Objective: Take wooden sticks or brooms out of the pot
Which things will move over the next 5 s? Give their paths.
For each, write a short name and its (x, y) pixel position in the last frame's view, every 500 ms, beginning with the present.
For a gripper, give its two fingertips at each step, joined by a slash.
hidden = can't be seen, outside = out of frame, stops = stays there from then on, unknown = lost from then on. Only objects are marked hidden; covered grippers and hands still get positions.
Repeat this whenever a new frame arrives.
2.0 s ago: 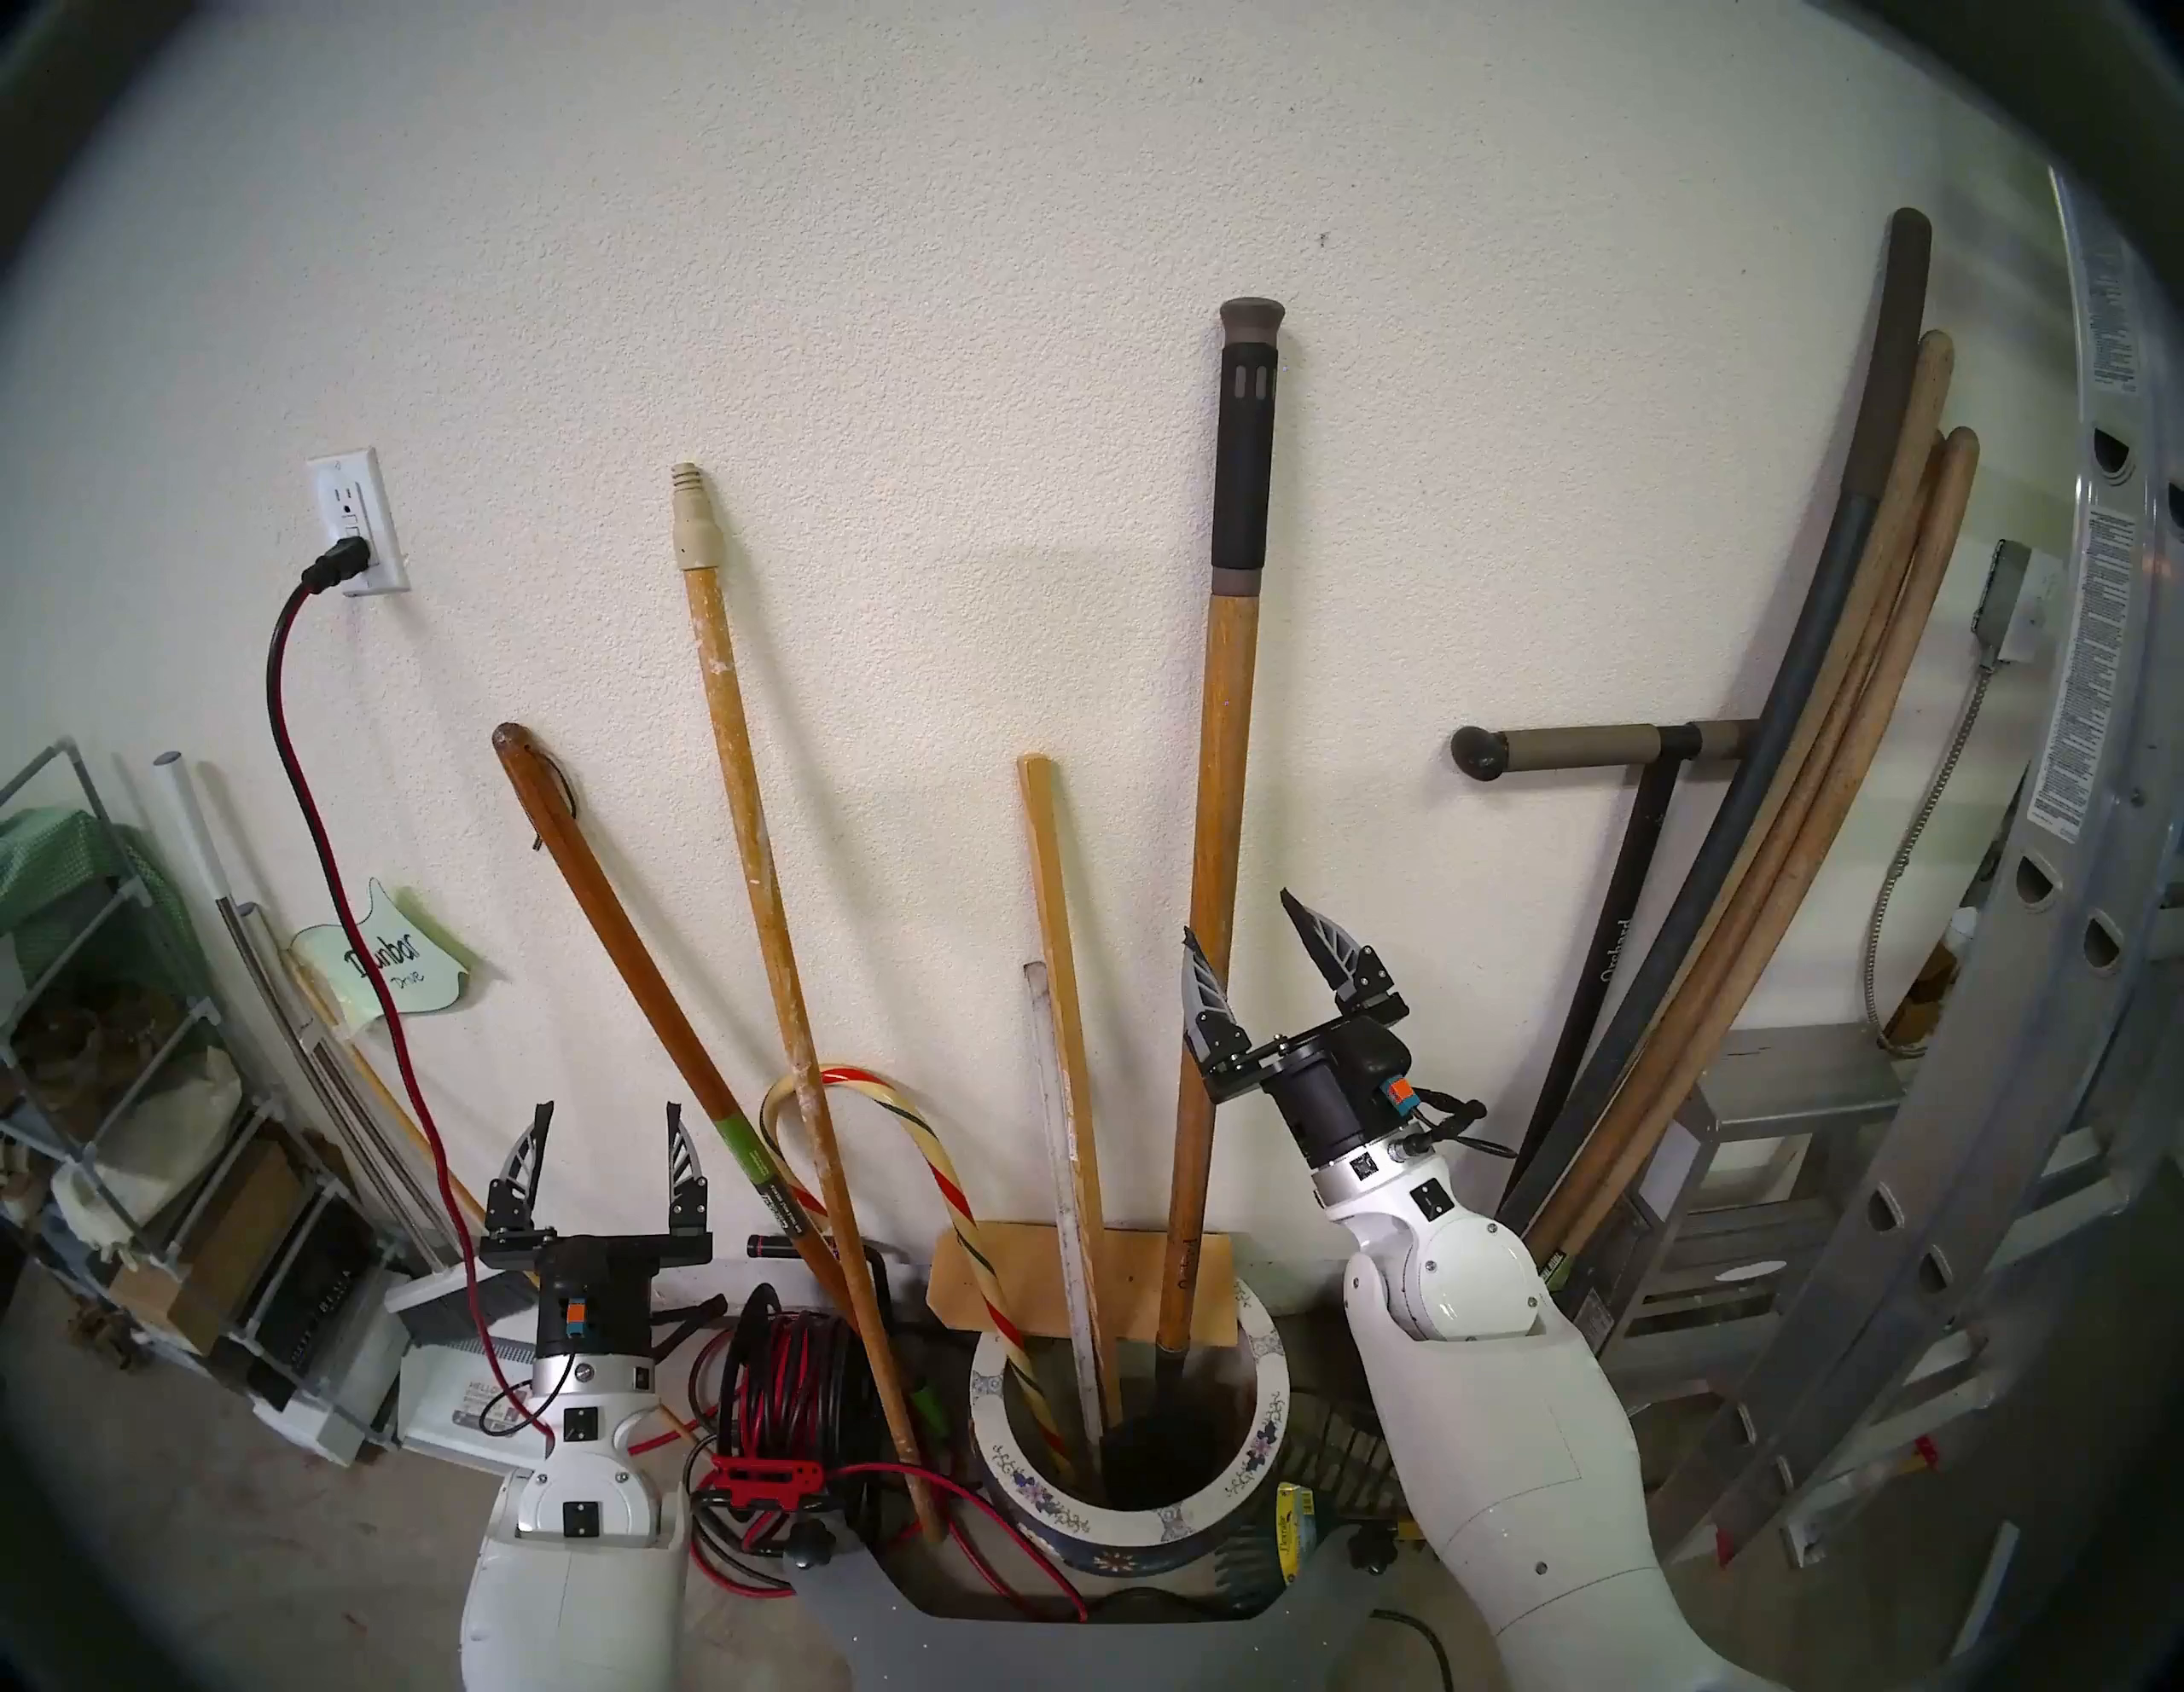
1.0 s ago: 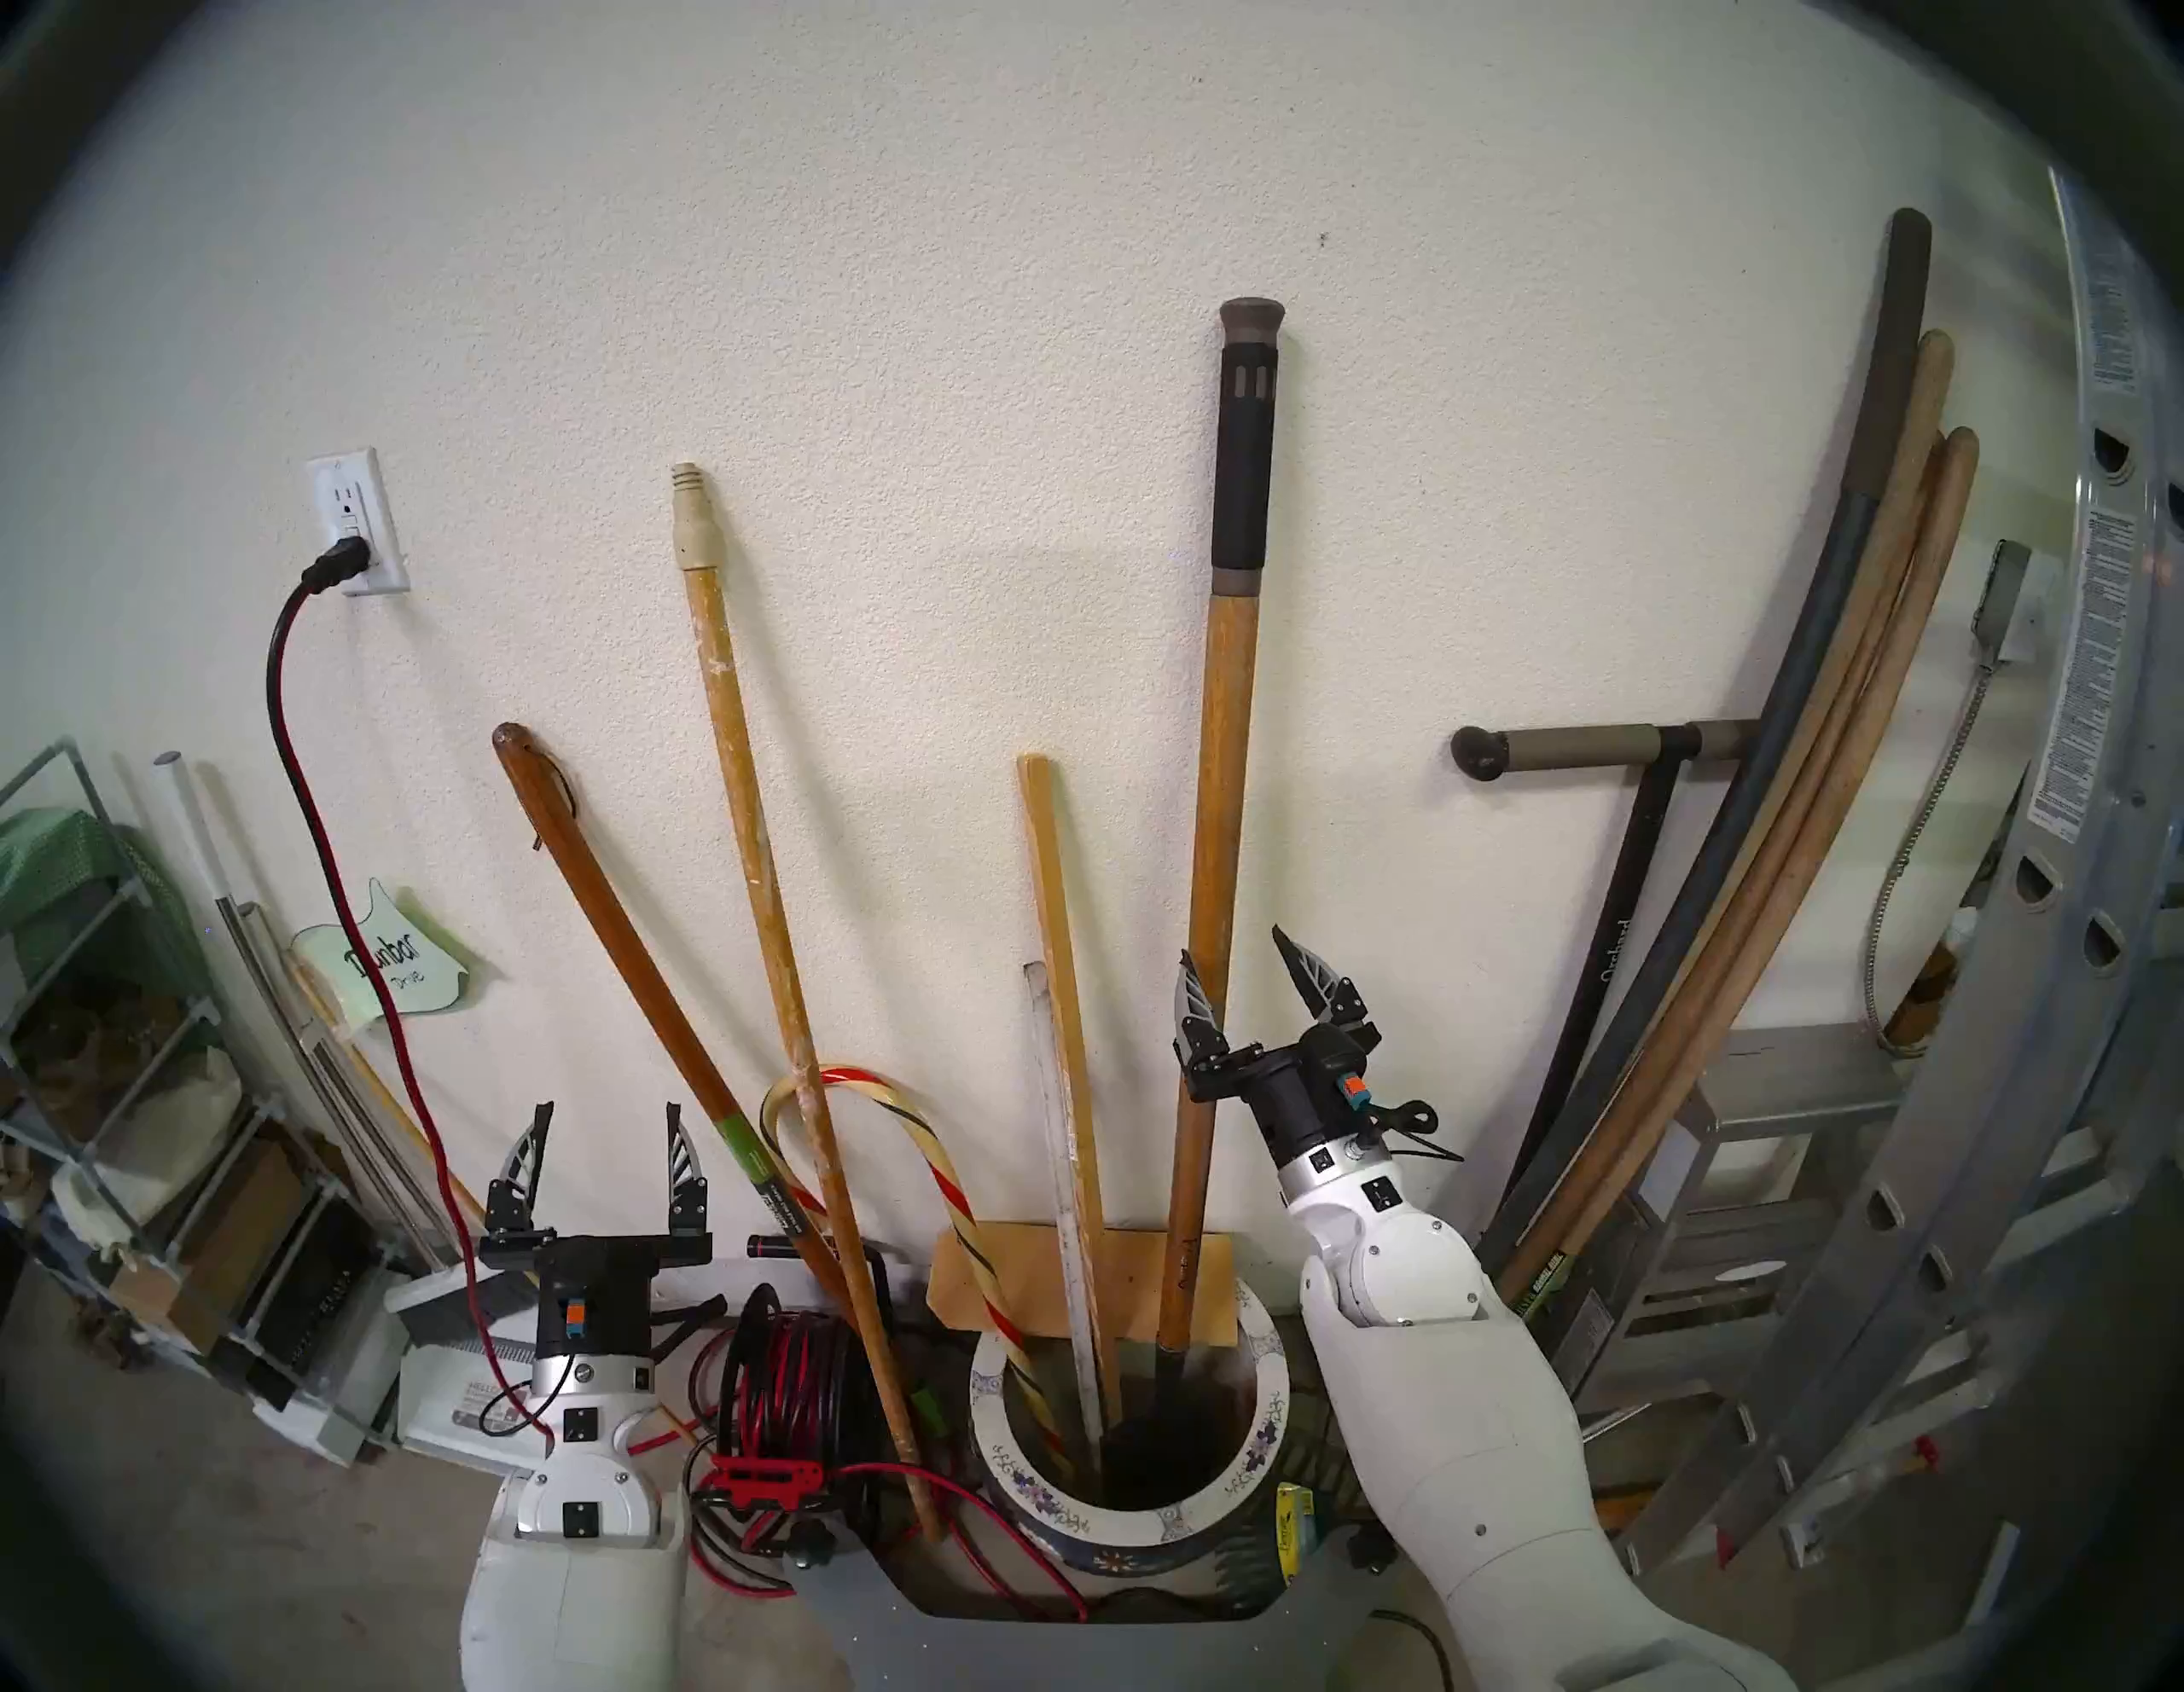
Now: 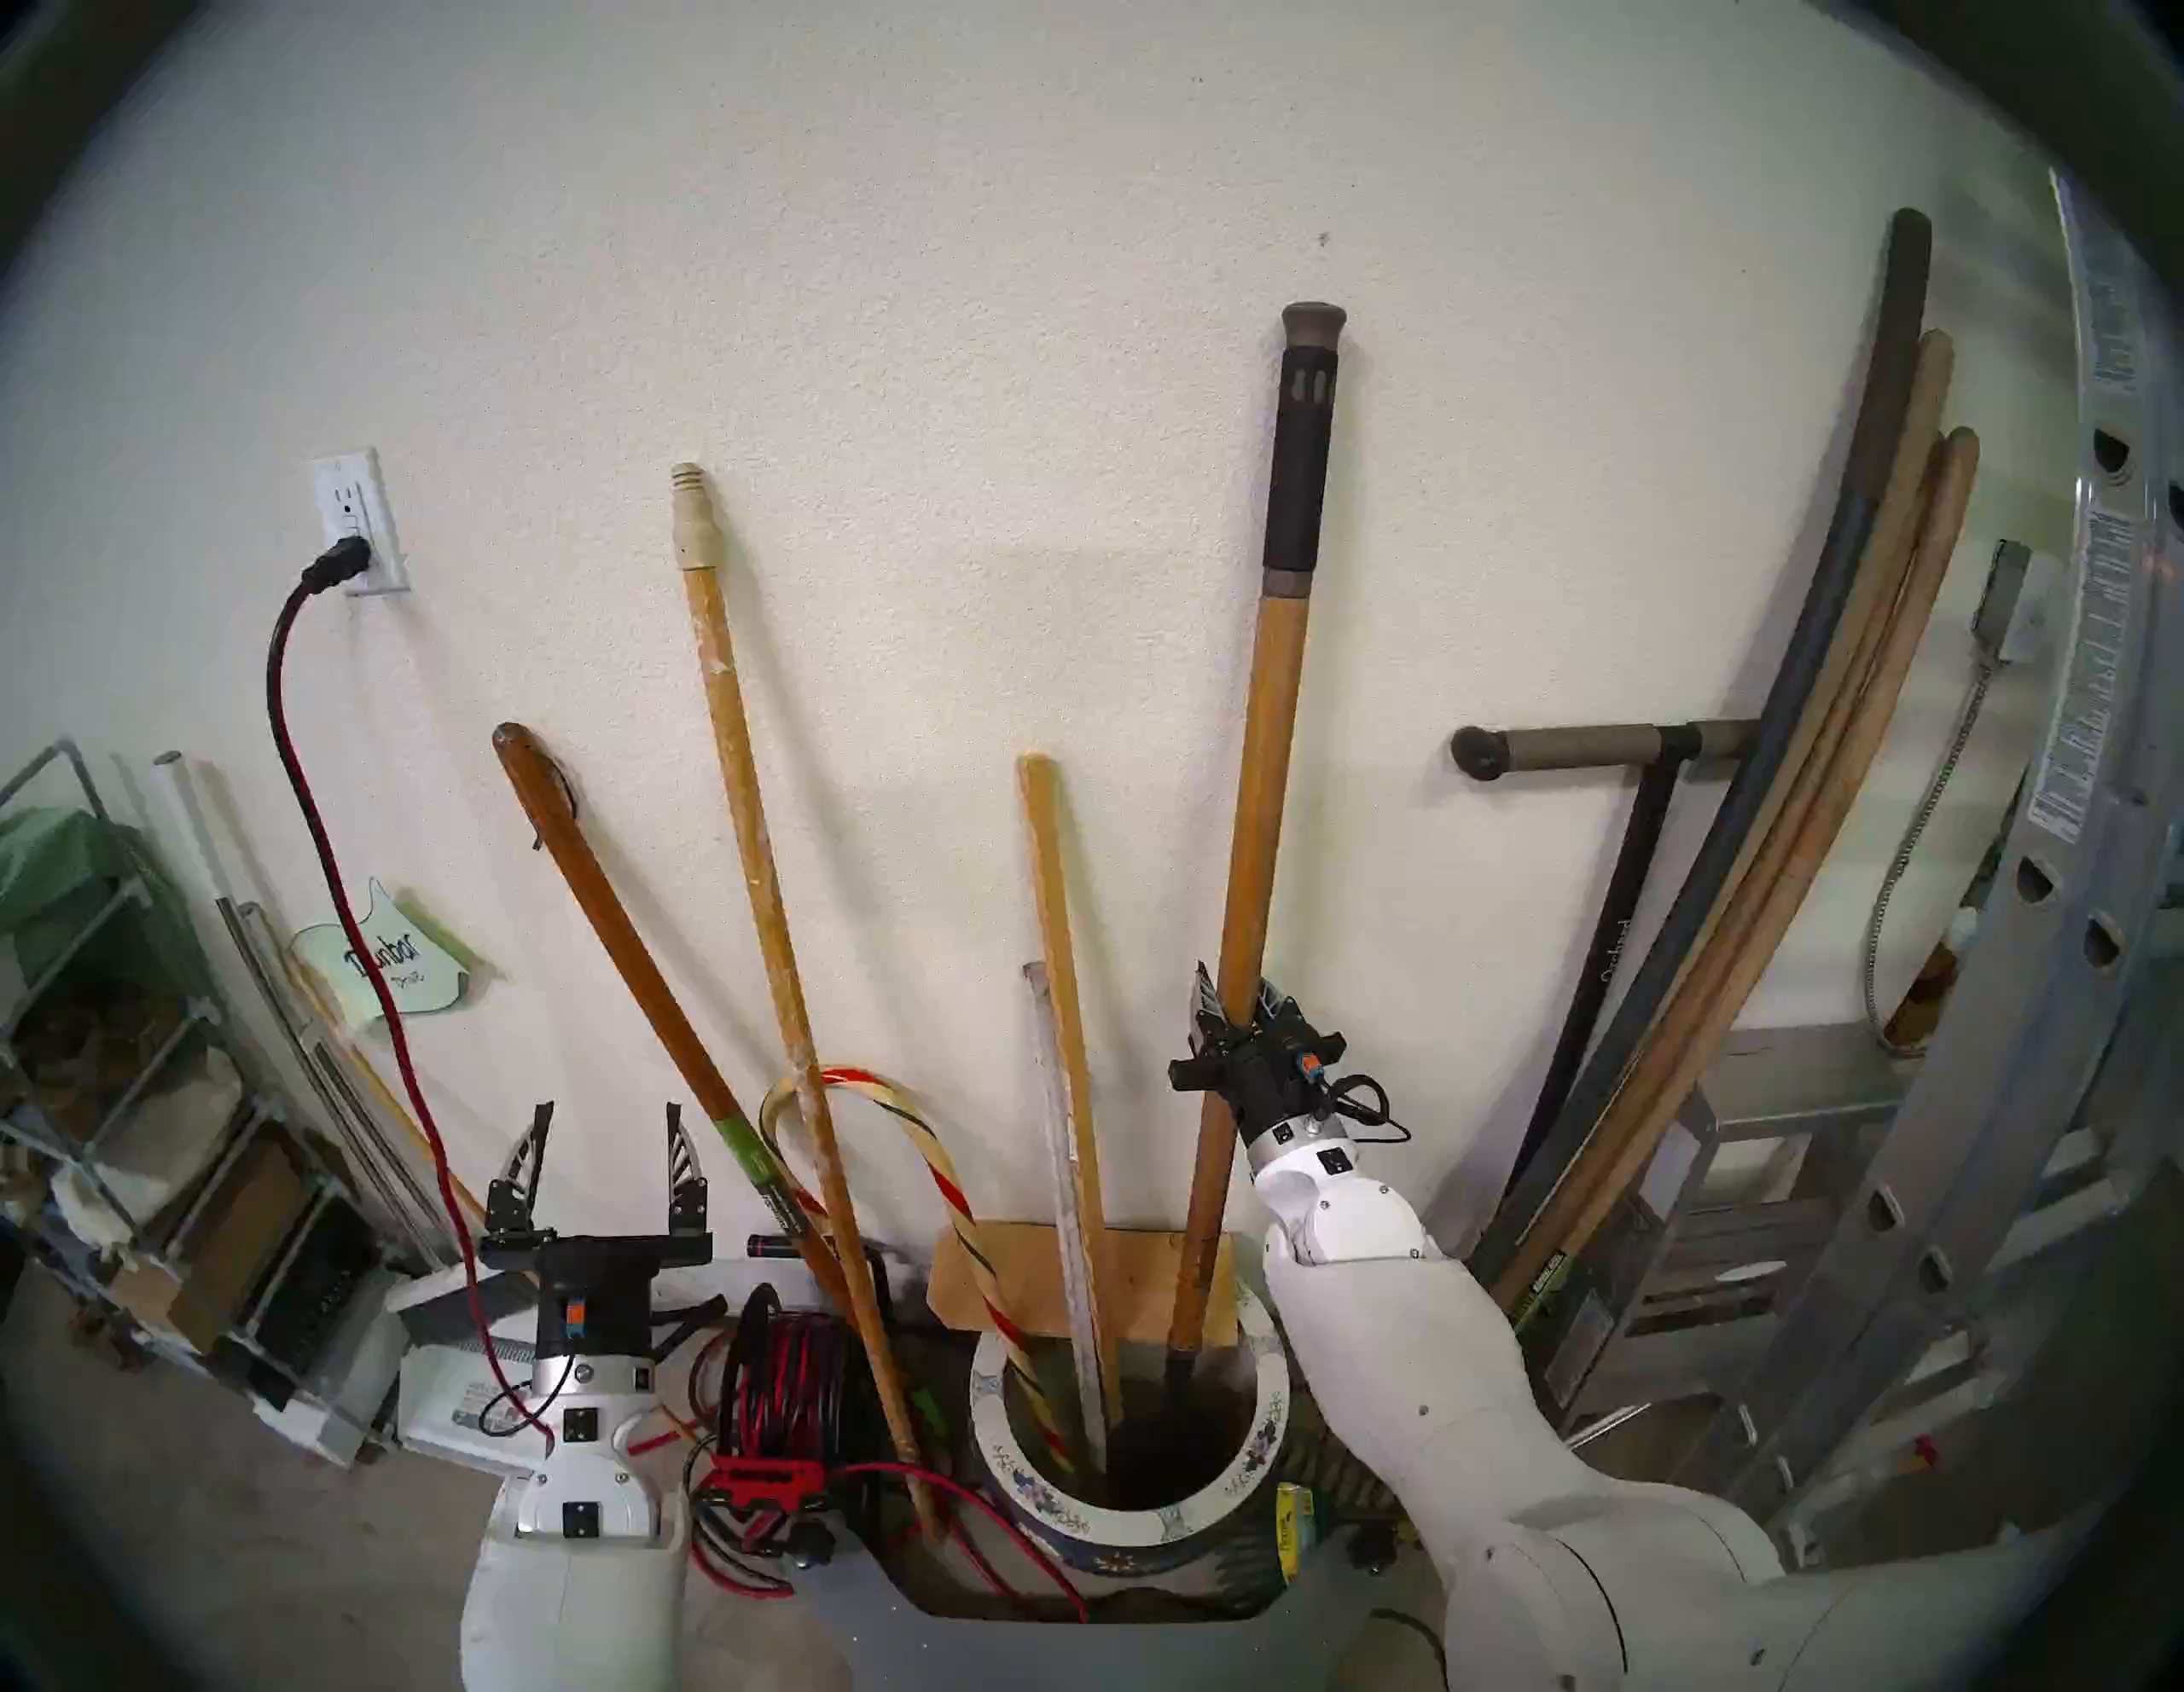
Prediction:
wooden shovel with black grip: (1249, 877) (1252, 877) (1246, 877) (1246, 874) (1289, 876) (1296, 874) (1290, 870) (1288, 868) (1287, 867) (1277, 866) (1266, 864)
robot's left gripper: (551, 1106)/(666, 1104) (551, 1106)/(666, 1104) (551, 1106)/(667, 1104) (551, 1106)/(666, 1104) (551, 1106)/(666, 1104) (555, 1106)/(669, 1105) (587, 1074)/(698, 1086) (654, 1025)/(757, 1056) (742, 972)/(835, 1021) (841, 949)/(917, 1012) (932, 921)/(996, 988)
robot's right gripper: (1232, 960)/(1194, 965) (1224, 961)/(1192, 966) (1214, 962)/(1183, 968) (1205, 974)/(1175, 980) (1238, 997)/(1209, 1003) (1222, 1027)/(1193, 1036) (1216, 1036)/(1189, 1046) (1216, 1039)/(1189, 1050) (1208, 1042)/(1181, 1054) stops

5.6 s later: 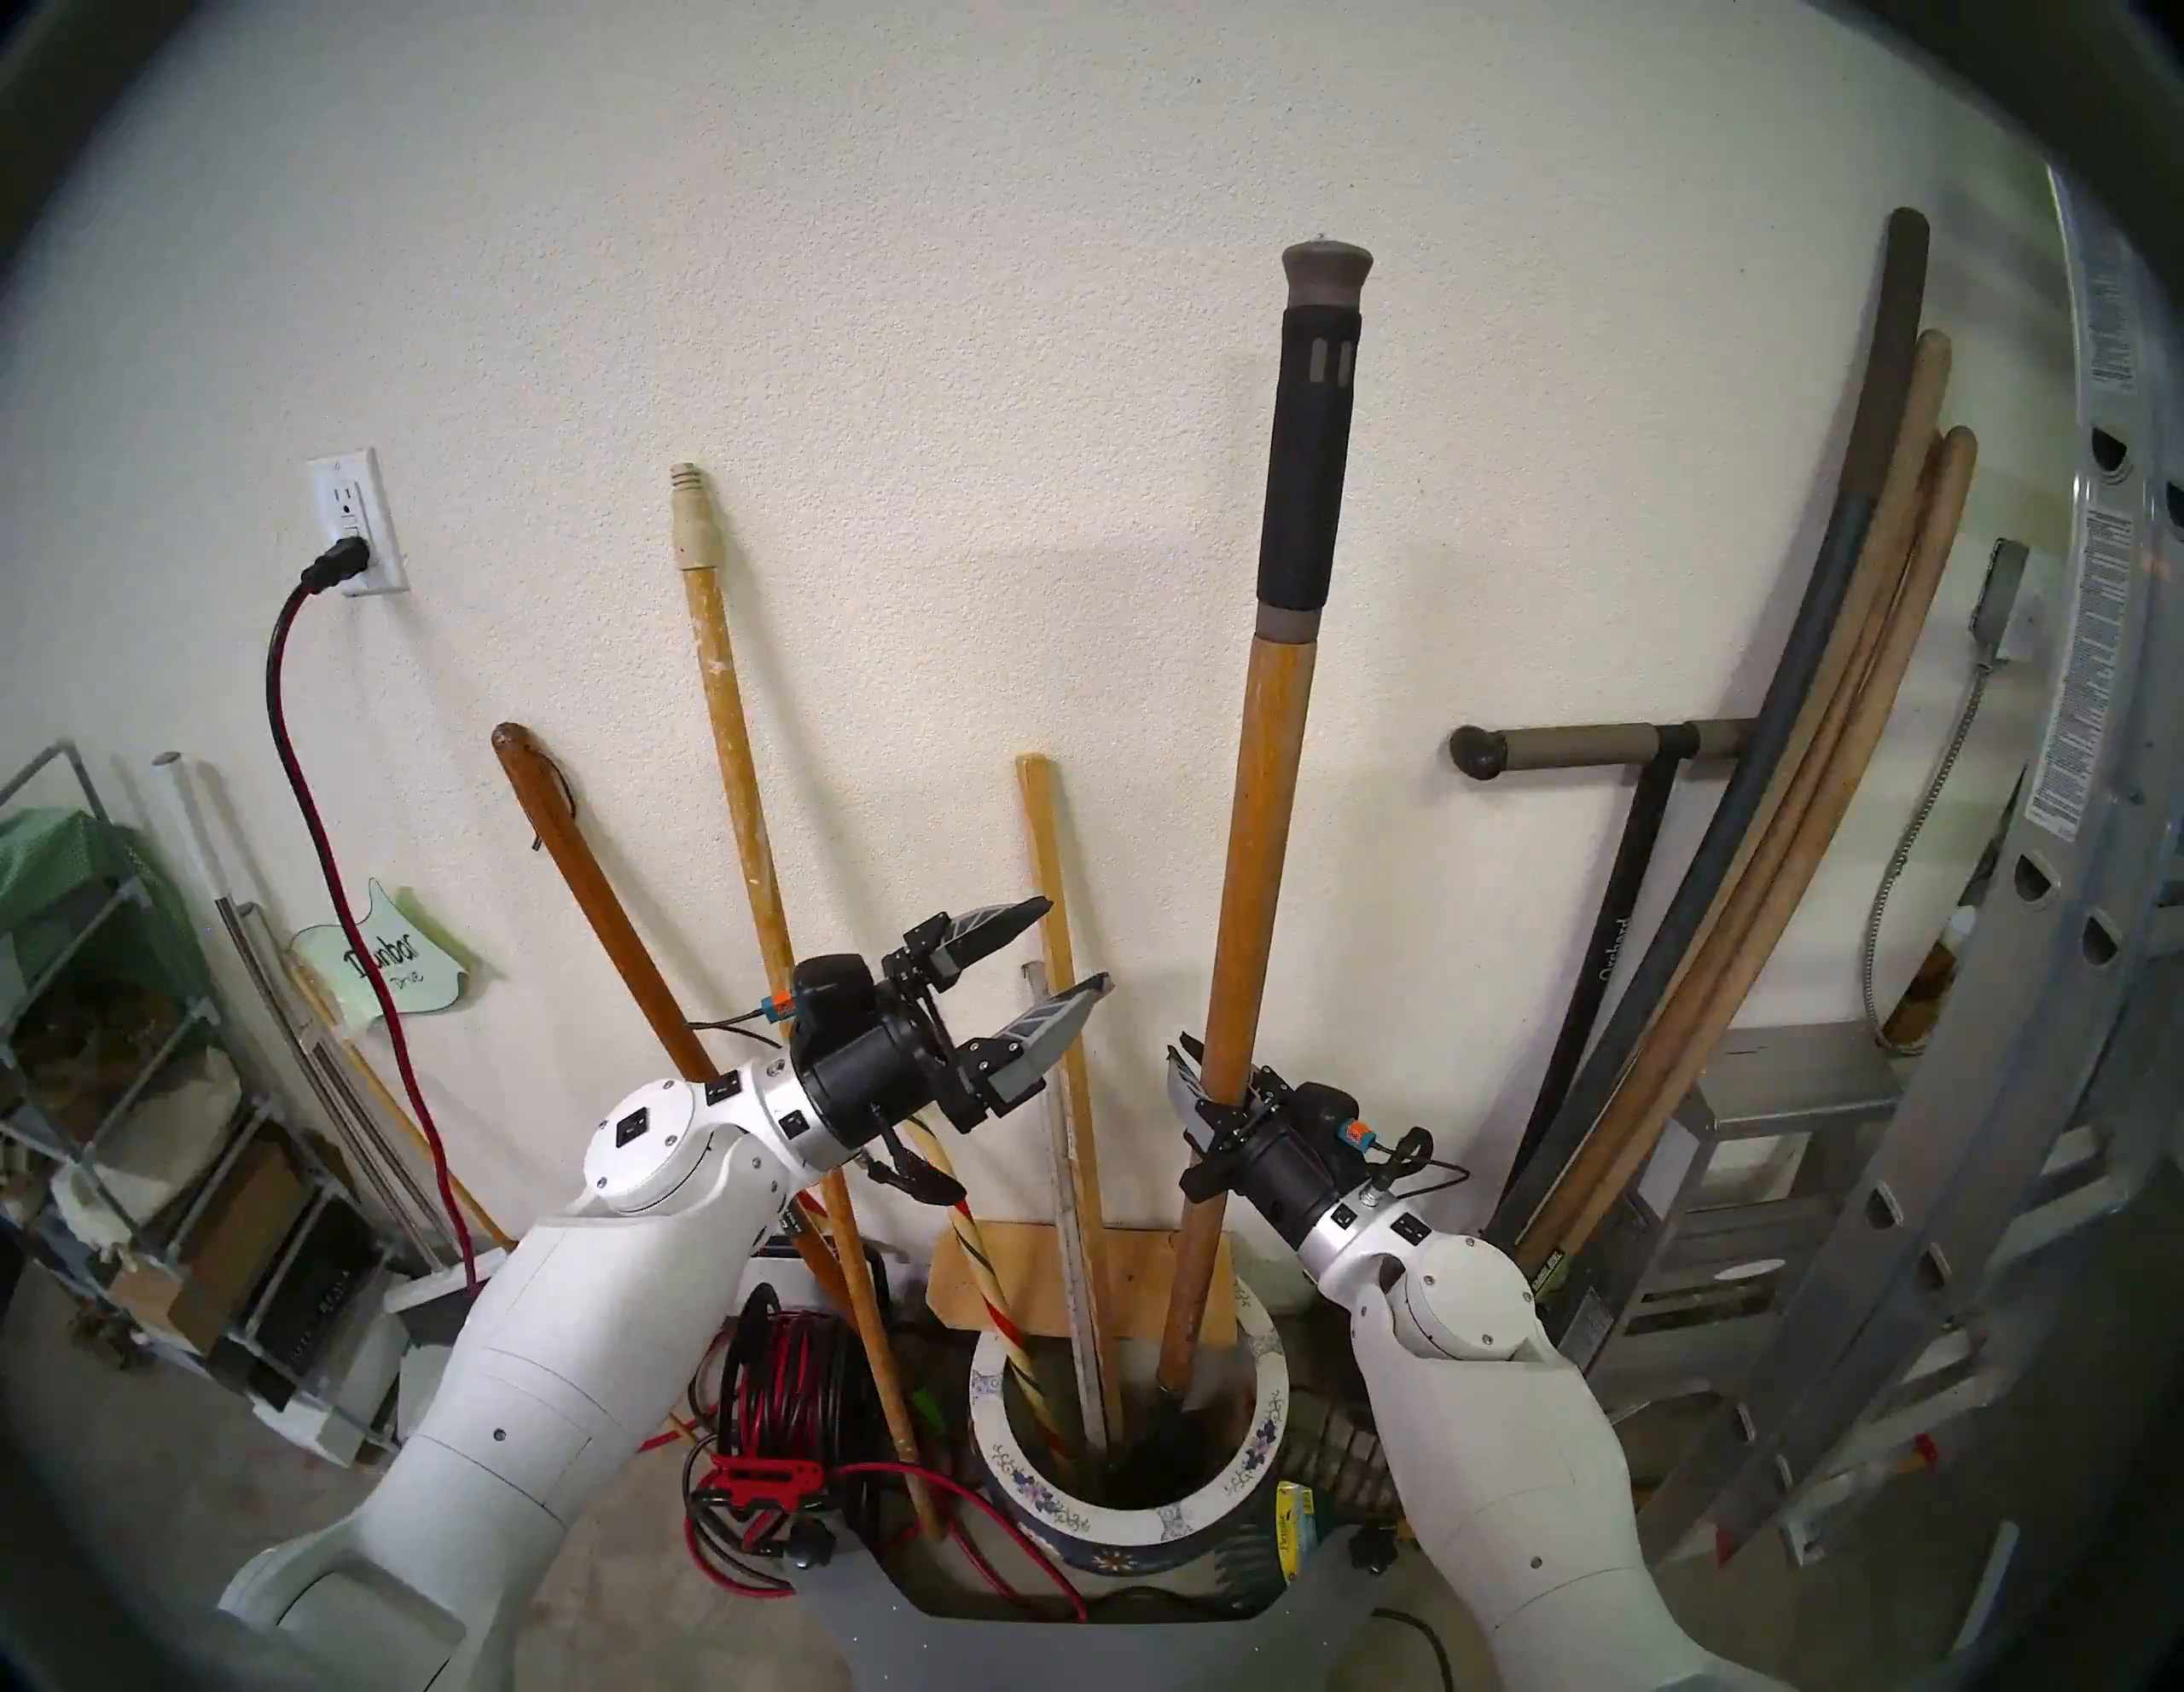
wooden shovel with black grip: (1252, 863) (1240, 863) (1228, 863) (1246, 861) (1257, 860) (1246, 860) (1219, 860) (1209, 860) (1194, 858) (1167, 816) (1139, 750)
robot's left gripper: (1052, 904)/(1103, 973) (1120, 924)/(1165, 995) (1175, 987)/(1210, 1070) (1193, 999)/(1239, 1074) (1185, 991)/(1236, 1060) (1204, 981)/(1256, 1044) (1214, 980)/(1268, 1036) (1236, 981)/(1258, 1000) (1218, 979)/(1240, 997) (1198, 941)/(1220, 960) (1184, 877)/(1208, 895)
robot's right gripper: (1186, 1040)/(1159, 1053) (1179, 1034)/(1153, 1046) (1174, 1029)/(1148, 1041) (1174, 1041)/(1147, 1052) (1192, 1056)/(1165, 1068) (1179, 1053)/(1152, 1065) (1160, 1053)/(1134, 1066) (1161, 1039)/(1136, 1051) (1147, 1038)/(1123, 1051) (1136, 1007)/(1112, 1021) (1125, 944)/(1101, 959)

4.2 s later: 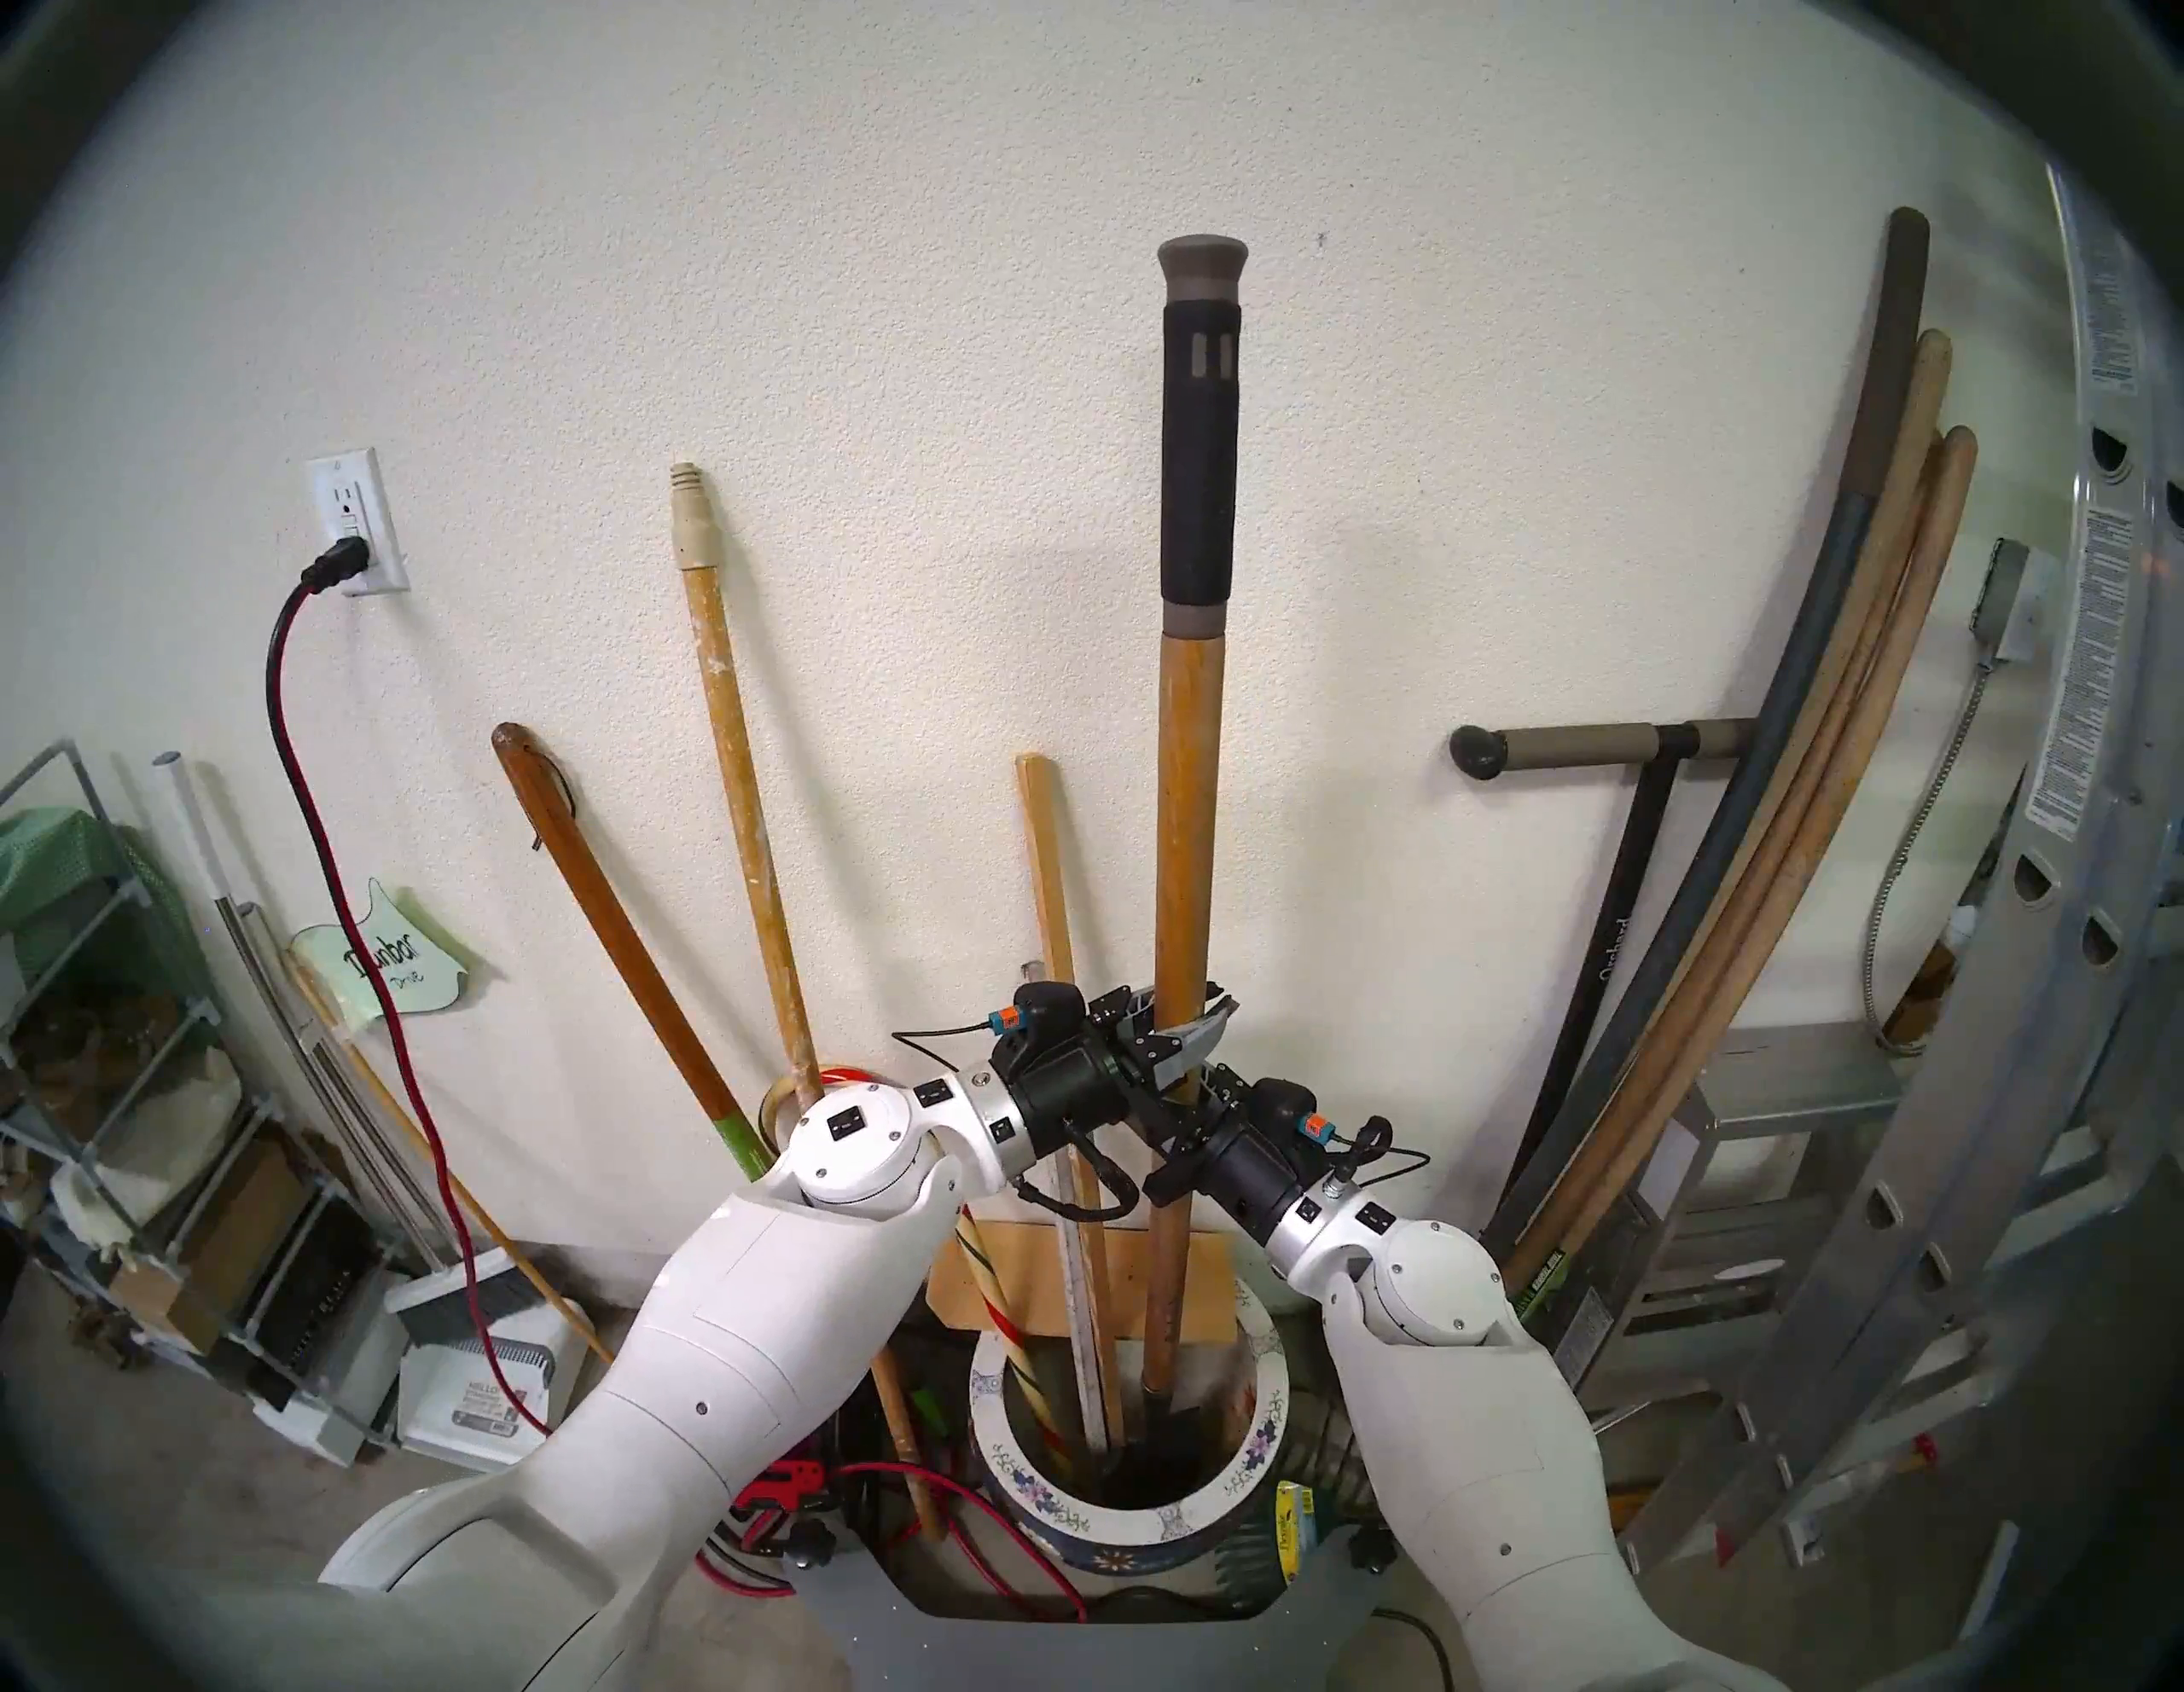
wooden shovel with black grip: (1184, 856) (1156, 790) (1131, 725) (1140, 683) (1171, 659) (1178, 636) (1179, 613) (1181, 590) (1256, 565) (1332, 539) (1395, 530)
robot's left gripper: (1210, 980)/(1232, 999) (1191, 909)/(1214, 927) (1180, 854)/(1204, 871) (1182, 801)/(1208, 818) (1203, 794)/(1229, 811) (1216, 787)/(1243, 804) (1211, 750)/(1239, 767) (1227, 694)/(1258, 710) (1274, 636)/(1309, 650) (1344, 577)/(1383, 590) (1441, 553)/(1483, 566)
robot's right gripper: (1140, 1041)/(1117, 1054) (1134, 974)/(1110, 988) (1120, 924)/(1096, 938) (1118, 879)/(1093, 891) (1130, 876)/(1104, 886) (1138, 874)/(1112, 885) (1133, 845)/(1106, 856) (1154, 795)/(1126, 806) (1193, 743)/(1165, 753) (1253, 690)/(1225, 700) (1340, 662)/(1311, 670)

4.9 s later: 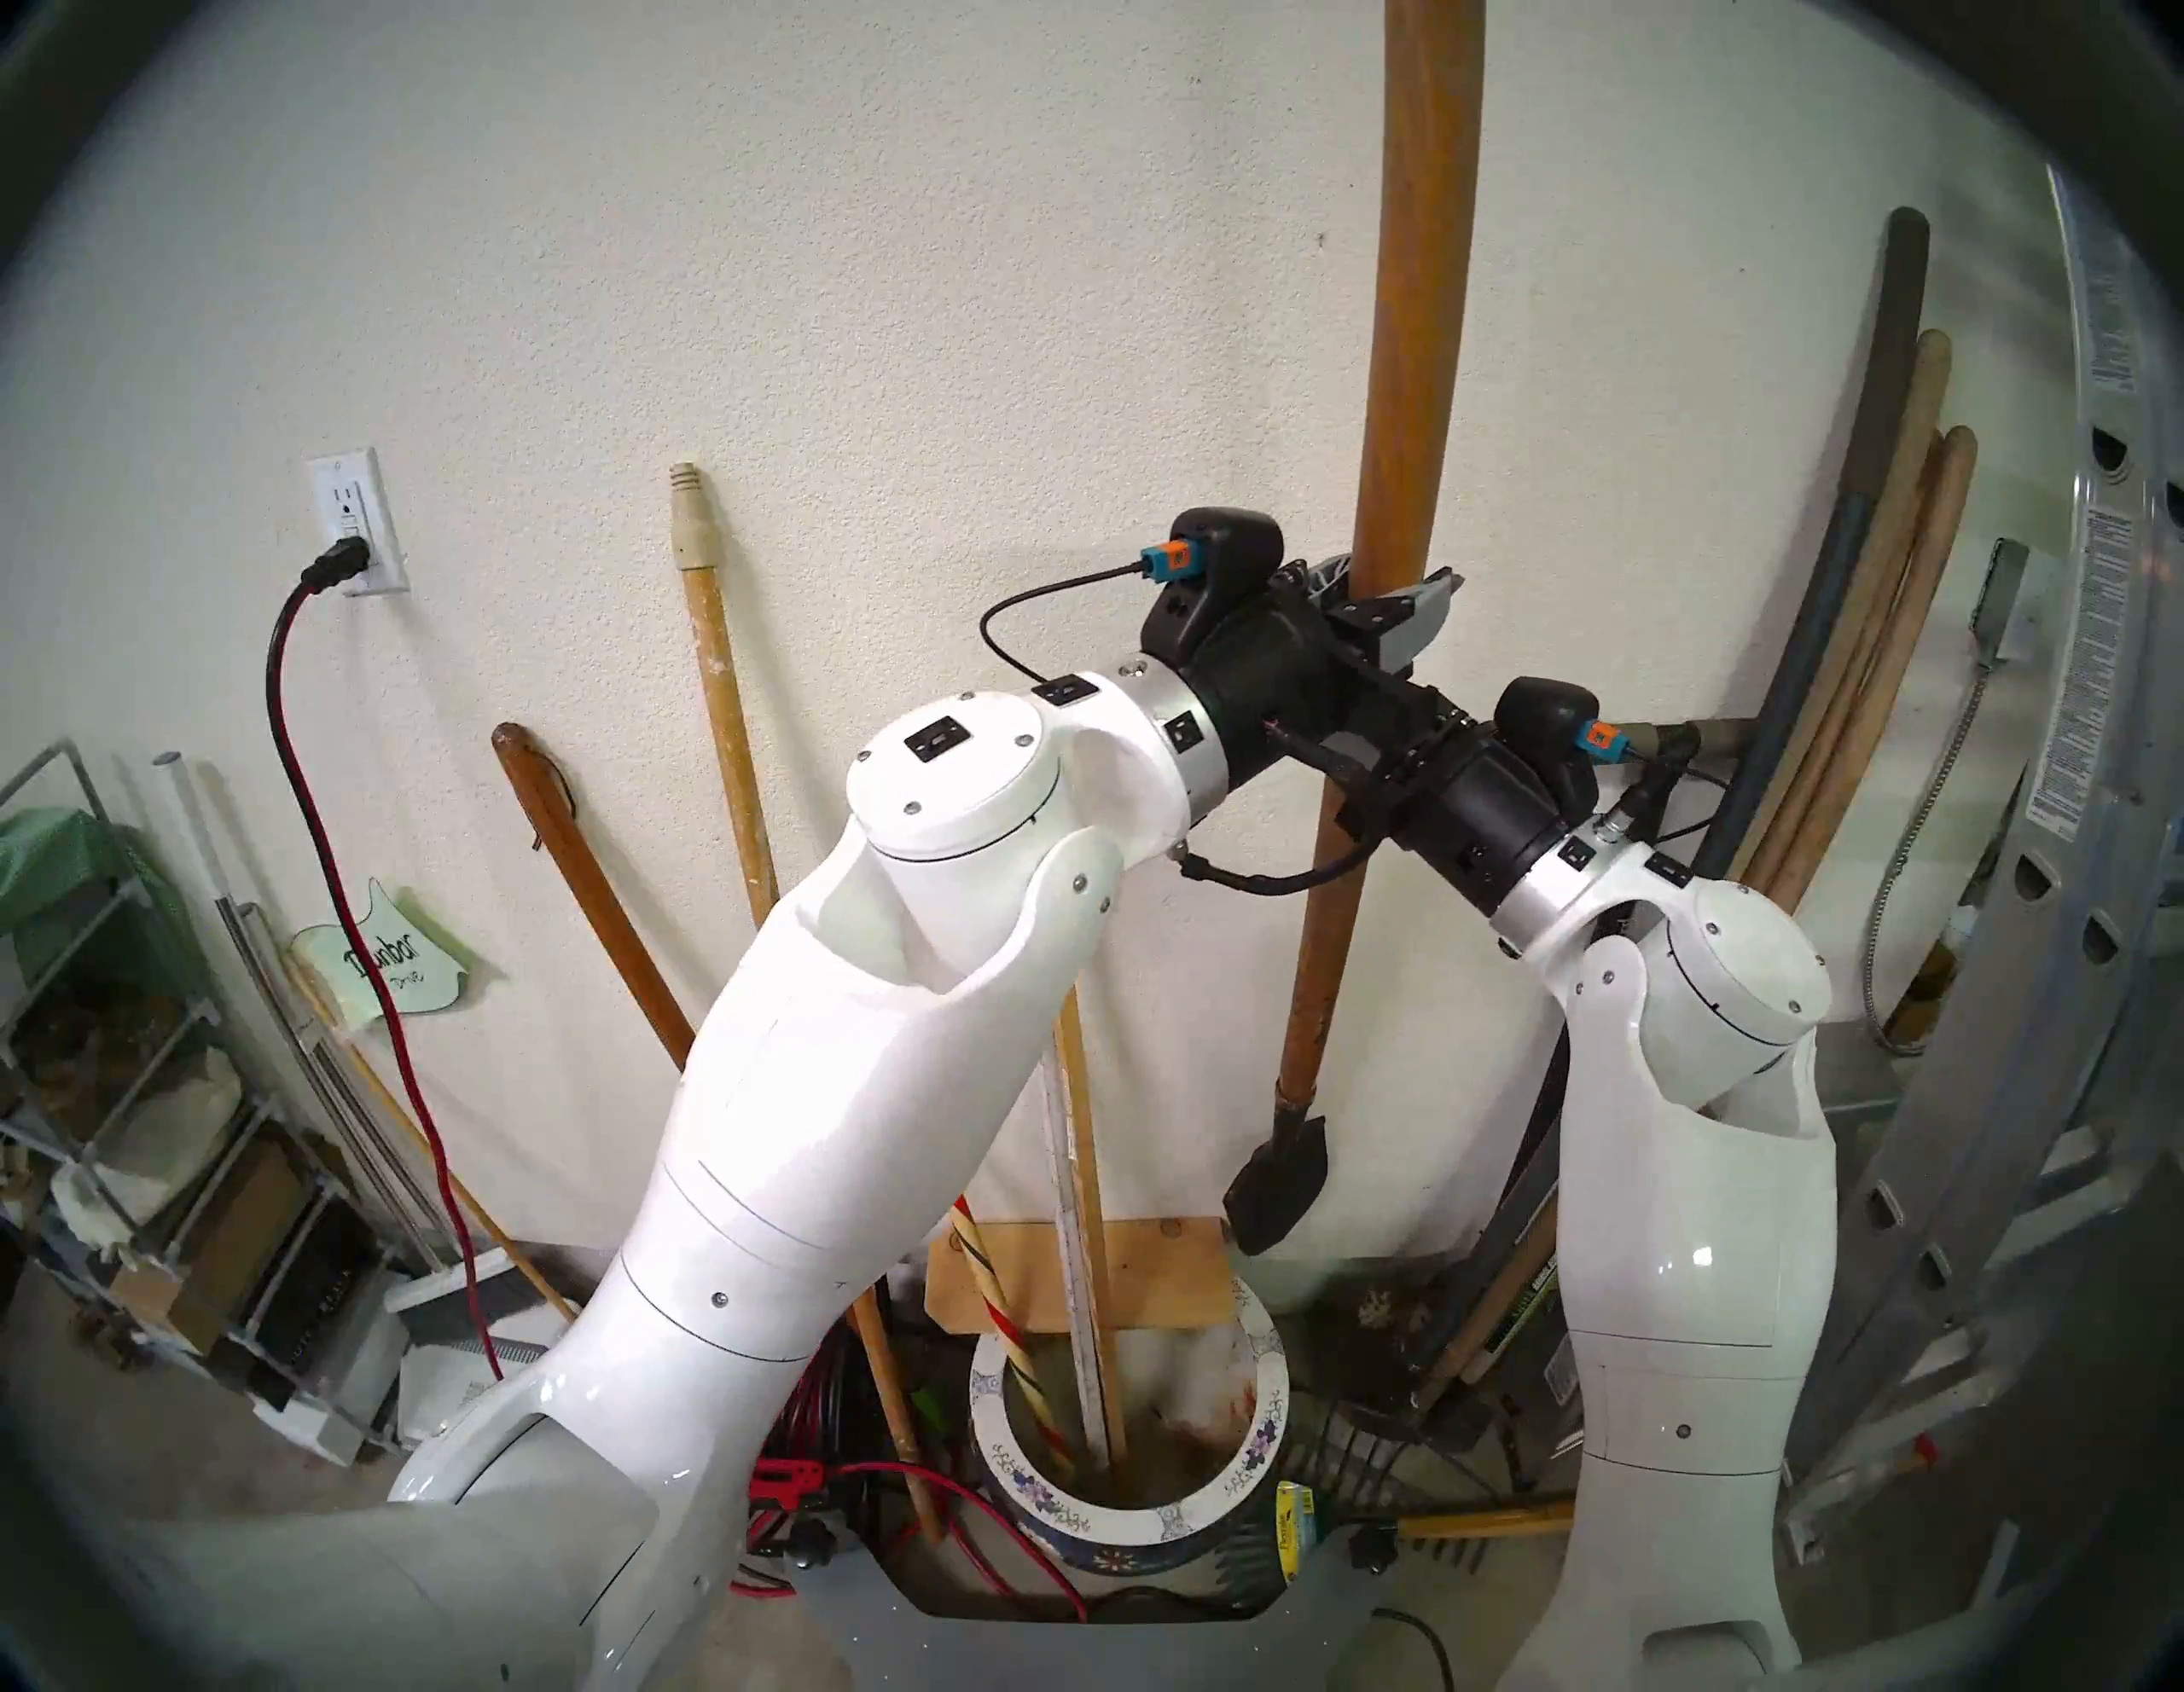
wooden shovel with black grip: (1392, 519) (1407, 575) (1421, 631) (1438, 686) (1458, 739) (1478, 791) (1473, 811) (1457, 823) (1434, 830) stops
robot's left gripper: (1424, 550)/(1466, 563) (1457, 608)/(1498, 618) (1448, 716)/(1484, 723) (1433, 798)/(1466, 806) (1434, 867)/(1465, 878) (1461, 923)/(1492, 936) (1458, 931)/(1488, 942) (1428, 924)/(1457, 934) (1411, 910)/(1439, 920) (1397, 898)/(1424, 908) (1385, 890)/(1412, 900)
robot's right gripper: (1325, 661)/(1296, 669) (1369, 711)/(1341, 717) (1381, 808)/(1354, 812) (1375, 880)/(1348, 882) (1380, 939)/(1353, 940) (1407, 987)/(1381, 985) (1413, 996)/(1388, 993) (1396, 991)/(1371, 988) (1383, 978)/(1359, 975) (1374, 965)/(1350, 961) (1365, 957)/(1342, 953)

